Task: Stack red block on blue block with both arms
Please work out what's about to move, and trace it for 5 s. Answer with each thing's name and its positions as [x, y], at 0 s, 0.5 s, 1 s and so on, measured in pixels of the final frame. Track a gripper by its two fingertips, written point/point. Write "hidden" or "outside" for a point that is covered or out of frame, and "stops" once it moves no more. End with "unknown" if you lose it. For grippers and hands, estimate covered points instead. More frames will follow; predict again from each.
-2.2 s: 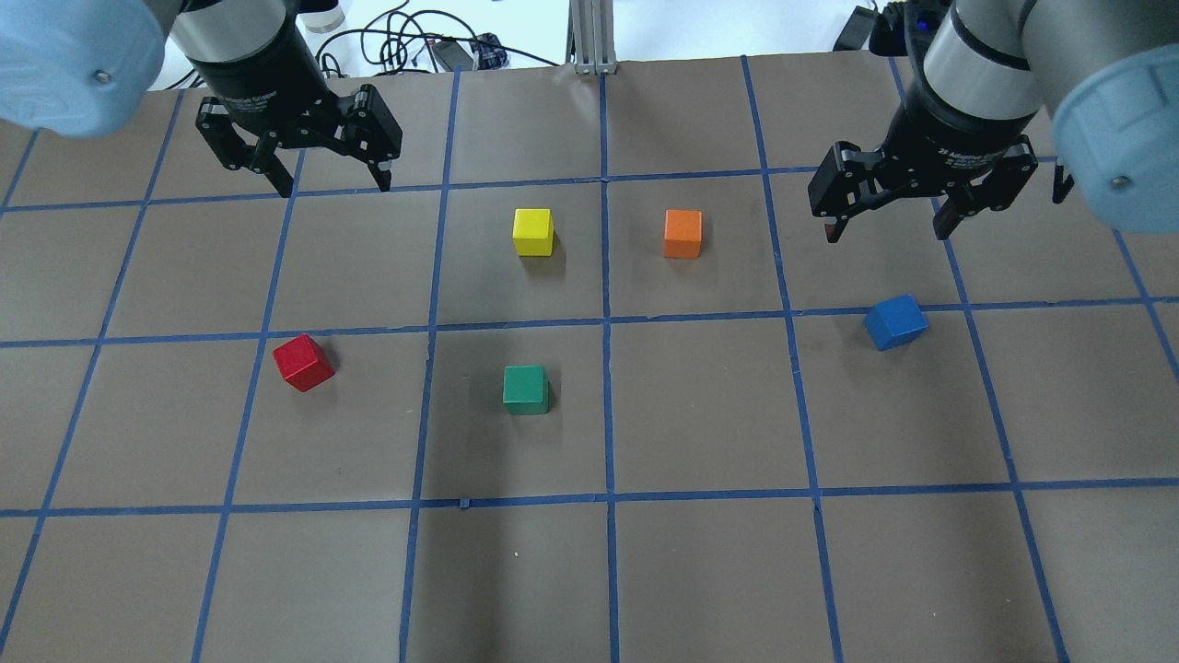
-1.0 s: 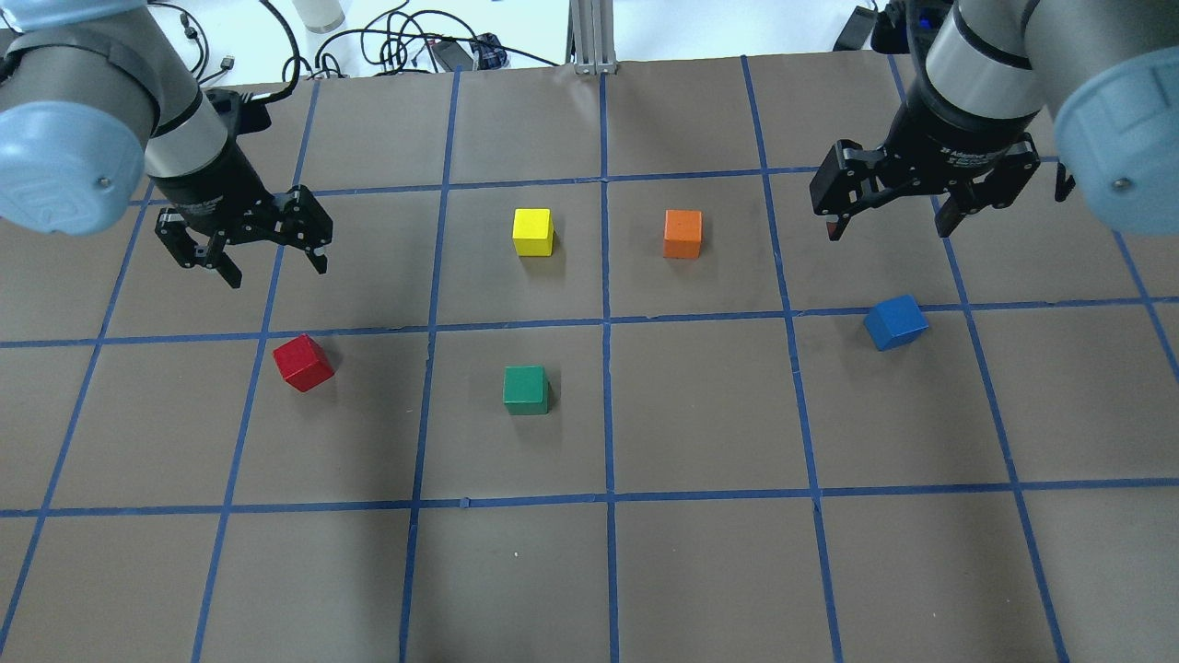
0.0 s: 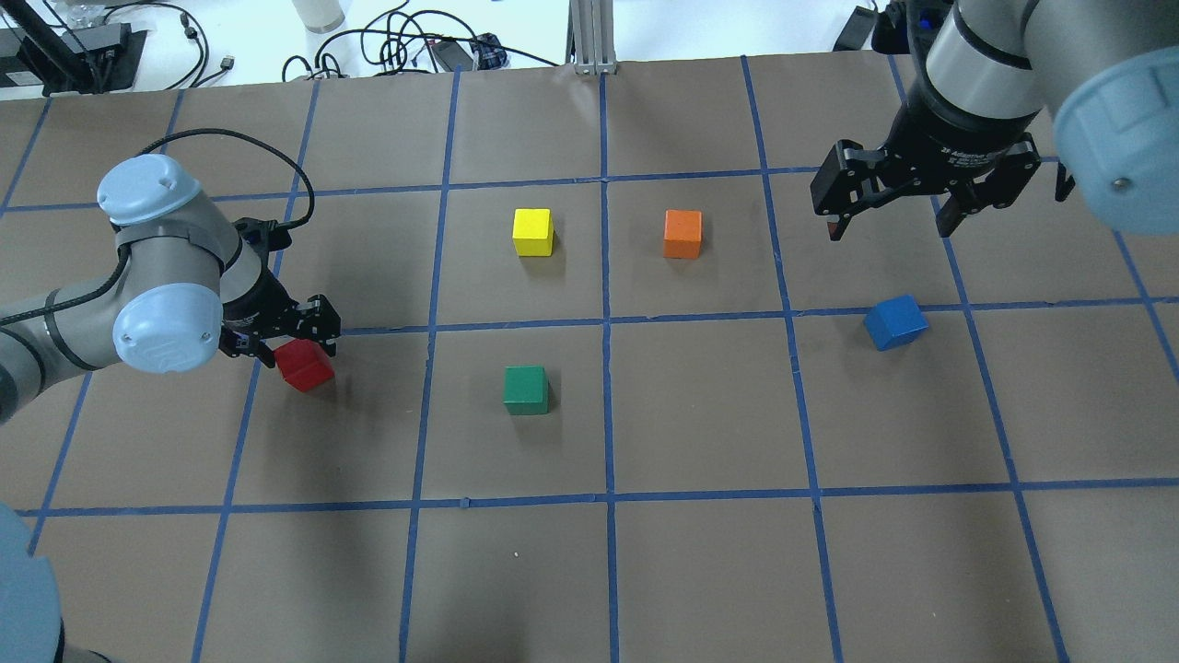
red block: [304, 363] [317, 345] [429, 309] [534, 313] [598, 318] [610, 311] stops
robot's left gripper: [272, 362]/[332, 349] [294, 343]/[332, 337] [400, 292]/[440, 292] [535, 310]/[575, 312] [584, 310]/[622, 312] [582, 286]/[632, 288] [457, 226]/[526, 232] [289, 191]/[374, 192] [269, 174]/[360, 166] [260, 187]/[355, 181] [255, 193]/[352, 189]
robot's right gripper: [837, 232]/[936, 230] [837, 232]/[936, 230] [837, 233]/[937, 230] [837, 232]/[937, 230] [838, 233]/[937, 231] [839, 232]/[938, 229] [839, 232]/[938, 229] [835, 235]/[934, 232] [813, 256]/[904, 255] [777, 254]/[862, 250] [672, 275]/[749, 271]

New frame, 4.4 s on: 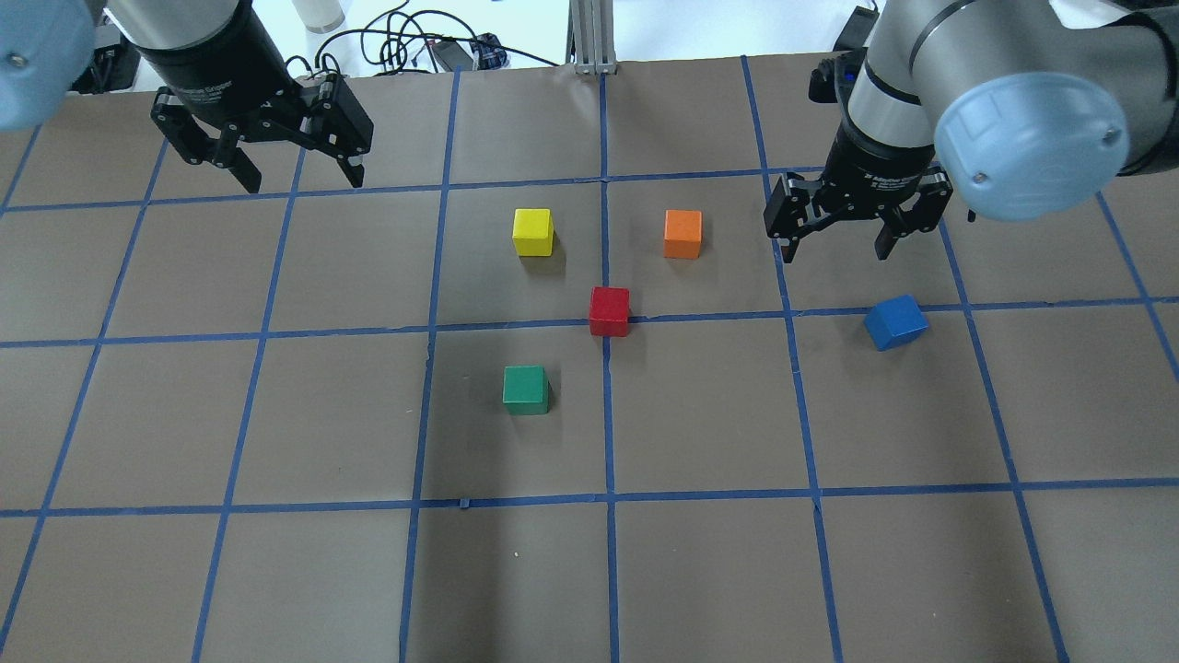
red block: [610, 311] [610, 311] [610, 311] [610, 311] [610, 311] [610, 310] [633, 289] [720, 254] [837, 269] [908, 283] [913, 286]
robot's right gripper: [789, 257]/[876, 255] [688, 268]/[766, 264] [636, 286]/[708, 286] [594, 300]/[661, 303] [578, 316]/[643, 318] [584, 324]/[633, 325] [607, 302]/[647, 304] [698, 258]/[743, 263] [826, 271]/[872, 272] [897, 298]/[941, 293] [899, 303]/[940, 295]

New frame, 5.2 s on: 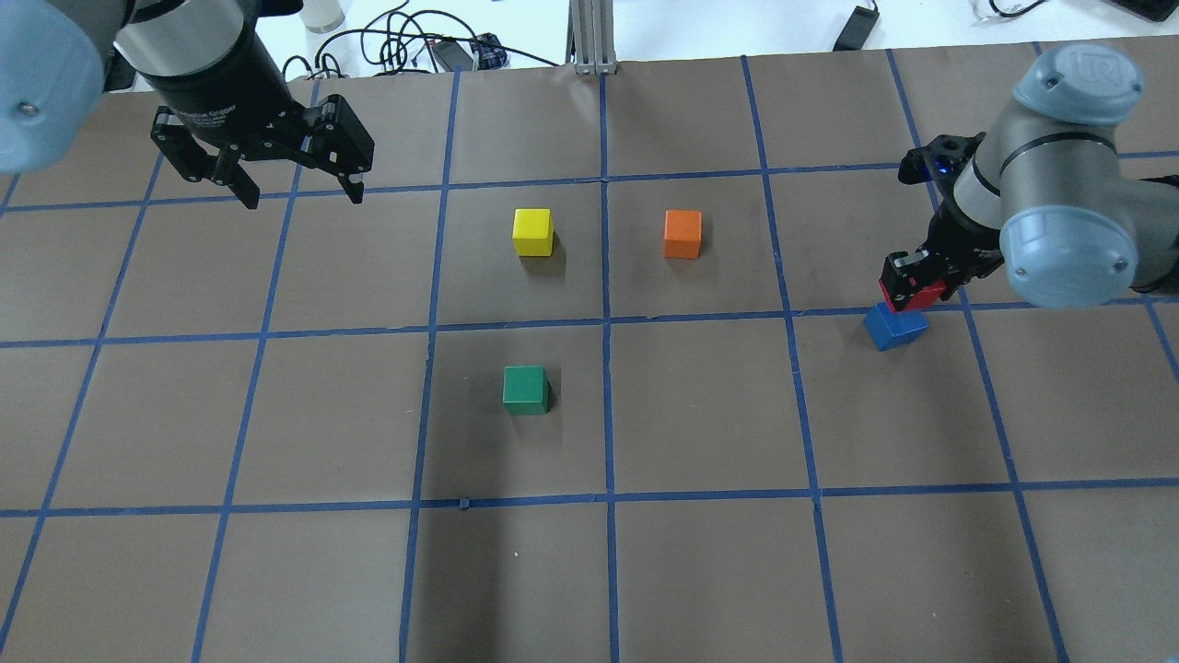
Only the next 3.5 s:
robot's right gripper: [898, 303]/[938, 294] [896, 305]/[935, 296] [895, 308]/[935, 300] [888, 313]/[946, 300] [897, 301]/[967, 286] [920, 250]/[1004, 242] [853, 220]/[948, 219] [806, 226]/[903, 230]

